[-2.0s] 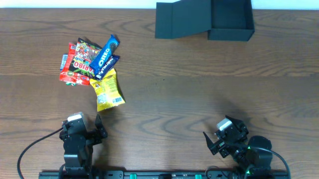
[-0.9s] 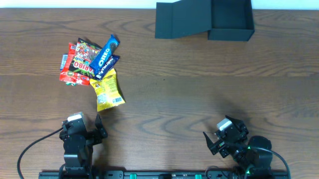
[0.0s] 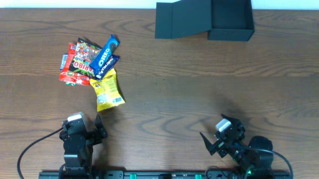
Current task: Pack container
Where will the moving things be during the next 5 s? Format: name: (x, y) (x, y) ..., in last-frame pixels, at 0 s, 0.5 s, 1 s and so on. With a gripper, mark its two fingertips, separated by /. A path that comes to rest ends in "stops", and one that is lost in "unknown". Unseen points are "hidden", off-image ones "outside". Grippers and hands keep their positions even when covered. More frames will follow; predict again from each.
dark box with hinged lid: (205, 19) (205, 19) (205, 19) (205, 19) (205, 19) (205, 24) (203, 35) (196, 46) stops
robot's right gripper: (202, 134)/(222, 117) (197, 129)/(213, 119) (209, 106)/(223, 104) (209, 54)/(231, 56) (222, 12)/(245, 13) (220, 23)/(241, 24) (217, 46)/(236, 46) (202, 56)/(221, 53) (210, 48)/(226, 38) (200, 68)/(213, 57) (203, 72)/(210, 66)

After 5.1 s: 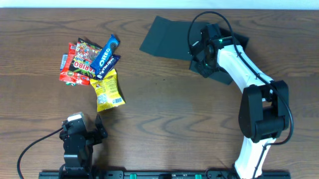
dark box with hinged lid: (195, 48) (187, 56) (179, 65) (175, 68) (173, 68) stops
robot's left gripper: (73, 121)/(97, 116) (73, 121)/(97, 116) (73, 121)/(97, 116) (73, 121)/(97, 116) (73, 121)/(97, 116) (73, 121)/(97, 116) (73, 121)/(97, 116) (73, 121)/(97, 116) (77, 121)/(100, 115) (95, 119)/(111, 113) (97, 106)/(112, 104)
robot's right gripper: (203, 72)/(208, 68) (185, 77)/(185, 77) (155, 83)/(155, 83) (154, 77)/(154, 77) (148, 77)/(148, 77) (133, 77)/(156, 77) (136, 46)/(165, 39) (158, 67)/(186, 52) (164, 83)/(189, 64) (164, 87)/(188, 65) (168, 82)/(192, 61)

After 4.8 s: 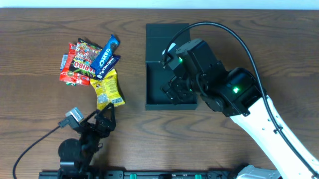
blue Oreo pack: (105, 54) (105, 54) (105, 54) hidden hidden hidden hidden (106, 56) (121, 57) (136, 57) (160, 64)
robot's left gripper: (98, 109)/(111, 105) (89, 97)/(110, 93) (79, 48)/(106, 50) (99, 48)/(119, 57) (97, 47)/(115, 56) (96, 51)/(110, 56) (96, 53)/(109, 57) (100, 55)/(108, 57) (98, 47)/(107, 48) (104, 39)/(113, 39) (158, 61)/(167, 60)
robot's right gripper: (165, 87)/(187, 65) (180, 65)/(206, 48) (198, 45)/(226, 33) (206, 45)/(233, 35) (206, 45)/(233, 35) (206, 45)/(233, 35) (206, 44)/(233, 35) (206, 43)/(233, 33) (206, 41)/(232, 32) (229, 37)/(259, 33) (258, 45)/(293, 46)

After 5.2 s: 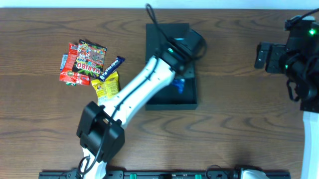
blue Oreo pack: (180, 74) (185, 84) (186, 87) (185, 87) (183, 86) (181, 86) (182, 85) (186, 85) (187, 85) stops
robot's left gripper: (177, 70)/(186, 70) (182, 83)/(191, 82) (183, 88)/(191, 86) (183, 89)/(198, 86) (184, 87)/(196, 87) (178, 73)/(178, 73) (178, 81)/(178, 81) (182, 82)/(183, 82) (186, 82)/(186, 82) (183, 83)/(183, 83) (130, 42)/(131, 42)

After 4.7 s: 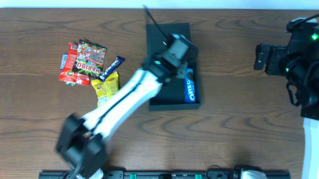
black Haribo bag: (90, 59) (90, 59) (90, 59) (90, 59) (92, 59) (93, 59) (91, 45) (109, 65) (125, 84) stops
robot's left gripper: (176, 62)/(176, 62) (101, 41)/(101, 41) (73, 50)/(82, 49) (74, 56)/(88, 54) (77, 58)/(86, 57) (83, 60)/(83, 60) (78, 33)/(79, 33) (107, 22)/(108, 22) (133, 43)/(138, 43) (122, 79)/(139, 84) (118, 81)/(138, 88)
robot's right gripper: (258, 48)/(292, 50) (258, 45)/(292, 47) (252, 45)/(284, 47) (251, 46)/(284, 46) (251, 46)/(284, 46) (251, 45)/(284, 45) (252, 44)/(284, 45) (251, 44)/(284, 45) (250, 45)/(282, 45) stops

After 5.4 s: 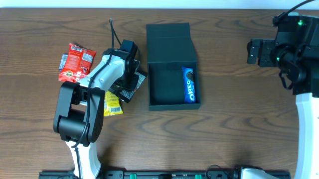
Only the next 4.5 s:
black Haribo bag: (127, 85) (127, 83) (127, 82) (127, 81) (127, 77) (141, 74) (169, 75) (169, 79) (168, 83) (168, 87)
robot's left gripper: (124, 85)/(130, 88) (120, 85)/(130, 89) (116, 74)/(133, 80) (122, 76)/(131, 79) (126, 77)/(127, 77) (135, 63)/(137, 63) (171, 73)/(171, 73) (163, 84)/(184, 77) (142, 66)/(166, 60) (108, 48)/(131, 51)

